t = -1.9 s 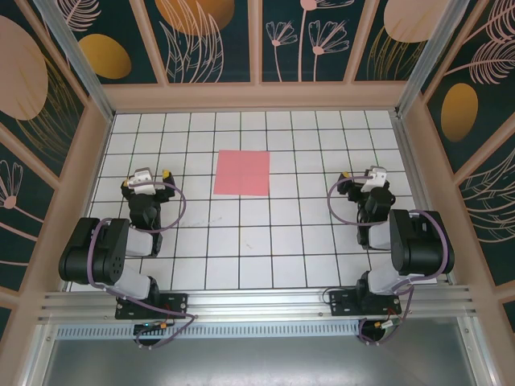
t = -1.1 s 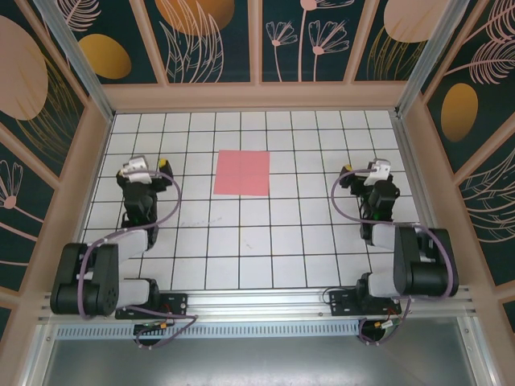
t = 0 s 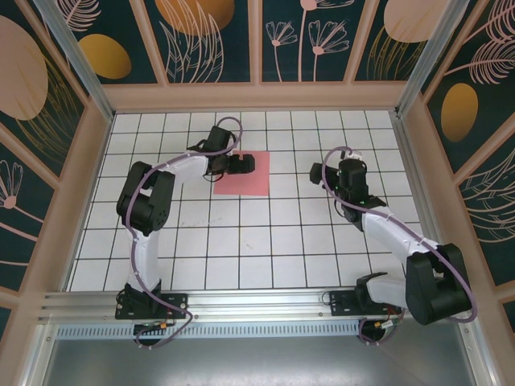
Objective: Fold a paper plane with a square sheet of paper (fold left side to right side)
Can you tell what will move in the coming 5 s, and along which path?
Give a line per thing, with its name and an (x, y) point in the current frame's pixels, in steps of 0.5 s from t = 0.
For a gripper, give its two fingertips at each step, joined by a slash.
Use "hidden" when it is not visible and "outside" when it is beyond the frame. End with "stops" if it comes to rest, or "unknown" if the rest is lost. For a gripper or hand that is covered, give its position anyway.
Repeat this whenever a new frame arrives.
pink paper sheet: (242, 172) (244, 175) (257, 195) (257, 196) (258, 196) (259, 195) (261, 196) (273, 189) (278, 168) (278, 158) (274, 173)
robot's left gripper: (227, 168)/(250, 166) (232, 175)/(254, 175) (244, 194)/(267, 196) (238, 208)/(262, 208) (240, 209)/(264, 208) (240, 209)/(264, 208) (240, 208)/(263, 207) (217, 179)/(239, 174) (234, 161)/(251, 161) (252, 154)/(256, 155) (254, 172)/(254, 172)
robot's right gripper: (318, 167)/(344, 174) (316, 166)/(342, 173) (301, 166)/(325, 173) (276, 168)/(297, 172) (270, 175)/(291, 178) (256, 186)/(273, 186) (264, 192)/(271, 192) (279, 185)/(282, 186) (285, 156)/(287, 156) (286, 150)/(288, 149) (288, 156)/(299, 156)

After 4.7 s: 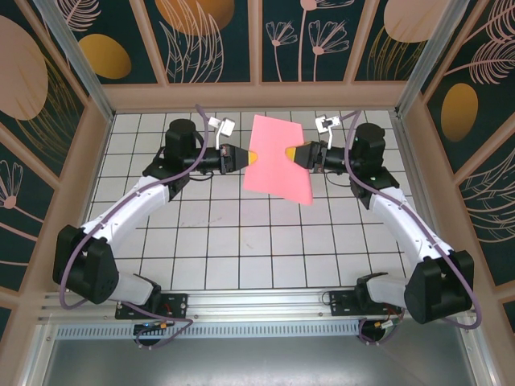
pink paper sheet: (278, 158) (270, 183) (262, 207) (264, 211) (267, 210) (268, 211) (269, 211) stops
robot's left gripper: (255, 156)/(255, 157) (249, 197)/(249, 197) (240, 211)/(240, 211) (239, 209)/(241, 208) (254, 203)/(262, 201) (258, 210)/(267, 208) (262, 205)/(270, 204) (262, 206)/(271, 204) (256, 200)/(268, 199) (254, 211)/(265, 209) (256, 212)/(266, 210)
robot's right gripper: (286, 151)/(288, 150) (292, 162)/(309, 165) (284, 192)/(296, 195) (270, 198)/(281, 201) (269, 198)/(280, 201) (276, 184)/(286, 190) (267, 187)/(275, 193) (268, 193)/(269, 195) (273, 196)/(273, 197) (280, 199)/(280, 199) (283, 197)/(288, 200)

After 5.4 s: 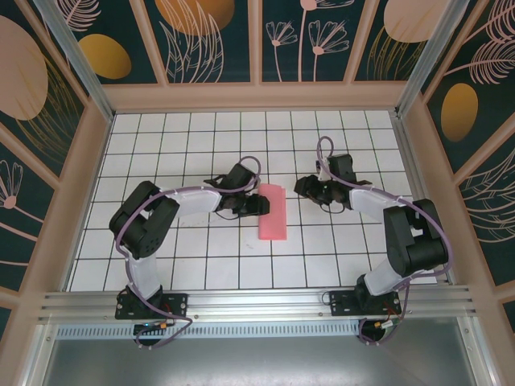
robot's left gripper: (257, 212)/(267, 211) (257, 212)/(269, 212) (257, 212)/(270, 212) (257, 212)/(270, 212) (257, 212)/(270, 212) (257, 212)/(270, 212) (257, 212)/(271, 212) (256, 199)/(269, 199) (269, 205)/(278, 204) (262, 217)/(270, 216) (262, 216)/(270, 216)
robot's right gripper: (295, 189)/(302, 193) (295, 190)/(303, 194) (294, 192)/(301, 196) (290, 197)/(295, 200) (287, 201)/(291, 203) (282, 204)/(284, 205) (280, 208)/(282, 208) (280, 208)/(282, 208) (280, 208)/(282, 208) (280, 208)/(282, 208) (278, 203)/(280, 204)

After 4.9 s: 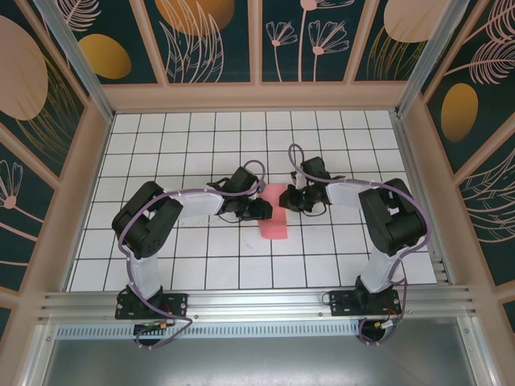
robot's left gripper: (262, 216)/(270, 216) (262, 216)/(270, 216) (263, 216)/(271, 216) (264, 220)/(272, 221) (266, 227)/(273, 229) (266, 234)/(274, 235) (266, 240)/(274, 241) (265, 239)/(274, 241) (269, 232)/(278, 233) stops
robot's right gripper: (280, 205)/(281, 206) (268, 196)/(269, 197) (266, 200)/(267, 200) (266, 200)/(267, 201) (266, 201)/(266, 201) (265, 201)/(266, 201) (265, 201)/(266, 201) (265, 200)/(266, 201) (265, 200)/(266, 201) (272, 187)/(278, 190) (288, 213)/(289, 213)

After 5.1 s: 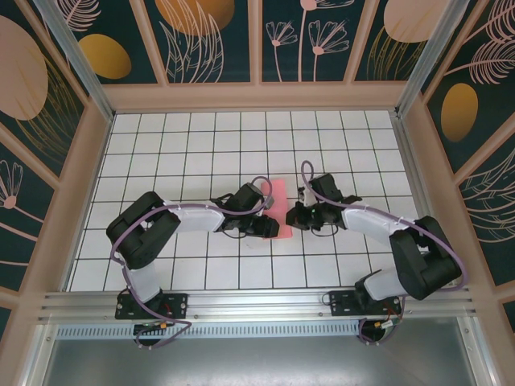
robot's left gripper: (269, 233)/(277, 233) (270, 231)/(279, 231) (273, 208)/(282, 208) (268, 208)/(278, 207) (267, 206)/(276, 206) (267, 206)/(276, 206) (266, 205)/(275, 205) (261, 195)/(270, 194) (257, 179)/(266, 176) (244, 169)/(255, 167) (254, 184)/(264, 182)
robot's right gripper: (286, 222)/(287, 222) (287, 229)/(288, 229) (287, 228)/(288, 228) (286, 226)/(289, 227) (285, 219)/(288, 220) (283, 221)/(287, 222) (284, 223)/(287, 224) (284, 222)/(286, 223) (284, 221)/(286, 222) (281, 219)/(286, 220) (290, 205)/(298, 207)

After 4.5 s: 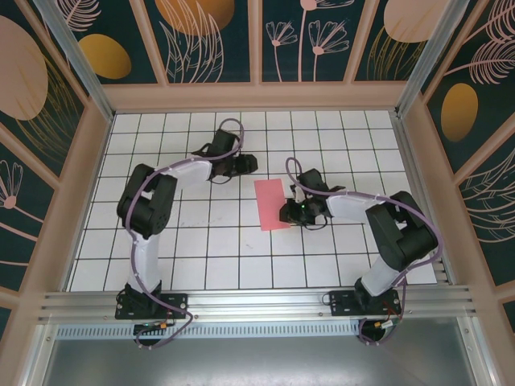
robot's left gripper: (244, 169)/(255, 166) (254, 185)/(264, 183) (258, 198)/(268, 196) (257, 200)/(266, 198) (257, 199)/(267, 198) (257, 200)/(267, 199) (257, 200)/(267, 199) (257, 200)/(267, 199) (249, 194)/(262, 194) (271, 210)/(286, 217) (271, 218)/(288, 227)
robot's right gripper: (281, 219)/(286, 220) (290, 205)/(298, 207) (289, 210)/(298, 212) (287, 214)/(296, 217) (286, 212)/(295, 214) (285, 211)/(293, 214) (280, 211)/(287, 215) (278, 202)/(284, 206) (280, 200)/(281, 201) stops

